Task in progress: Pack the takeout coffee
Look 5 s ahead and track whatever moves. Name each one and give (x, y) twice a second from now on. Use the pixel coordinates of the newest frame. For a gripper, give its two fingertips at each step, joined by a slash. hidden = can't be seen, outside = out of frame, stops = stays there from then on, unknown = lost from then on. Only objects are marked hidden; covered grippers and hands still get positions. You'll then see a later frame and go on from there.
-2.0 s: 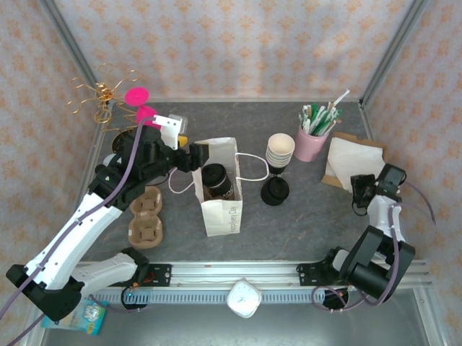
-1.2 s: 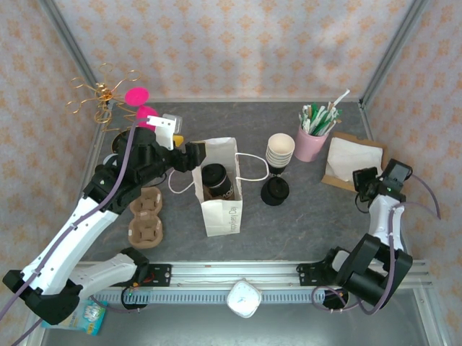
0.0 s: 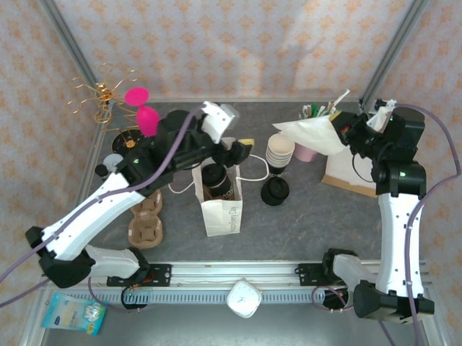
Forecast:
white paper napkin: (315, 134) (310, 131) (303, 130) (295, 128) (295, 125) (281, 118) (253, 105) (242, 101) (240, 104) (238, 106) (234, 108)
robot's left gripper: (231, 121)/(251, 140) (279, 115)/(296, 138) (257, 118)/(274, 141) (261, 110)/(281, 136) (266, 116)/(272, 123) (265, 99)/(265, 99) (243, 80)/(244, 81) (231, 77)/(231, 77) (233, 83)/(233, 83) (224, 83)/(233, 85) (181, 108)/(208, 120)
robot's right gripper: (332, 117)/(332, 117) (315, 106)/(315, 106) (313, 105)/(313, 105) (298, 106)/(298, 106) (298, 102)/(298, 102) (279, 110)/(279, 110) (279, 108)/(284, 109) (262, 131)/(279, 112) (242, 127)/(255, 109) (257, 103)/(257, 102) (255, 93)/(255, 93)

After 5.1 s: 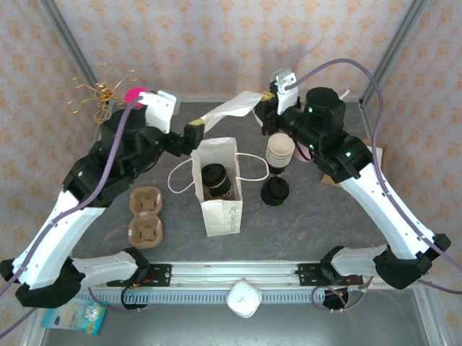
white paper napkin: (233, 109) (247, 118) (241, 110) (245, 113) (248, 114) (251, 112) (252, 108) (254, 105) (246, 110) (231, 122) (217, 134)
robot's left gripper: (170, 108)/(200, 120) (181, 111)/(209, 129) (211, 112)/(236, 134) (228, 114)/(231, 116) (226, 108)/(226, 108) (230, 113)/(247, 131) (233, 112)/(256, 131) (247, 116)/(253, 120) (249, 111)/(253, 114) (238, 107)/(238, 108) (212, 138)/(213, 138)
robot's right gripper: (254, 97)/(254, 97) (255, 100)/(255, 100) (247, 94)/(247, 94) (250, 99)/(250, 99) (256, 107)/(256, 107) (258, 97)/(258, 97) (257, 91)/(257, 91) (257, 89)/(257, 89) (258, 89)/(258, 89) (256, 81)/(269, 93) (279, 100)/(305, 109)

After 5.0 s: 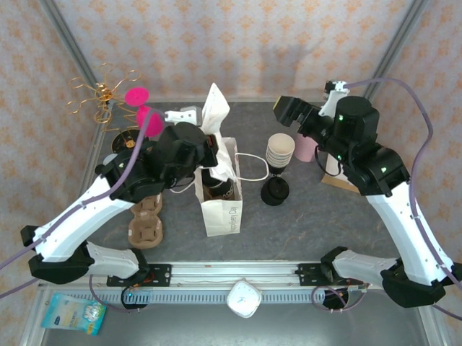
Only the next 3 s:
white paper napkin: (217, 134) (219, 153) (217, 174) stops
robot's left gripper: (212, 139)/(213, 139) (215, 157)/(216, 157) (207, 158)/(223, 158) (136, 130)/(164, 119) (108, 187)/(131, 173) (125, 172)/(151, 164) (125, 163)/(151, 155)
robot's right gripper: (279, 101)/(305, 110) (275, 115)/(301, 122) (278, 113)/(305, 120) (338, 125)/(363, 143) (336, 170)/(358, 186) (319, 155)/(343, 163) (313, 160)/(337, 166)

